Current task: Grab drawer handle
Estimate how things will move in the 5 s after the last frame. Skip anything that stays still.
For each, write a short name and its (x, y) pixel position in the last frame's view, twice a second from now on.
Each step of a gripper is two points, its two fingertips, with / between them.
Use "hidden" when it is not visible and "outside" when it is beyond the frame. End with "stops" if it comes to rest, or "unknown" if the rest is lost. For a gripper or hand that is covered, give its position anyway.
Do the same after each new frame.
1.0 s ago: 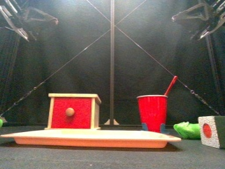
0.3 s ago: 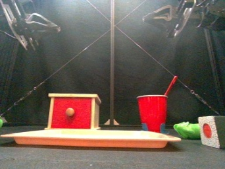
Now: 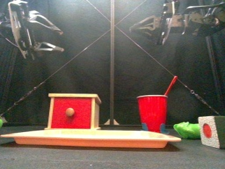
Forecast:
left gripper: (63, 33)/(64, 50) (66, 53)/(58, 78) (68, 80)/(53, 101) (72, 88)/(55, 107) (75, 94)/(58, 112) (76, 100)/(62, 114) (75, 106)/(66, 116) (75, 108)/(67, 116) (75, 109)/(67, 115) (78, 108)/(66, 120) (77, 112)/(69, 120)
right gripper: (129, 29)/(130, 31) (106, 53)/(107, 55) (91, 74)/(92, 76) (87, 88)/(88, 89) (85, 94)/(87, 95) stops

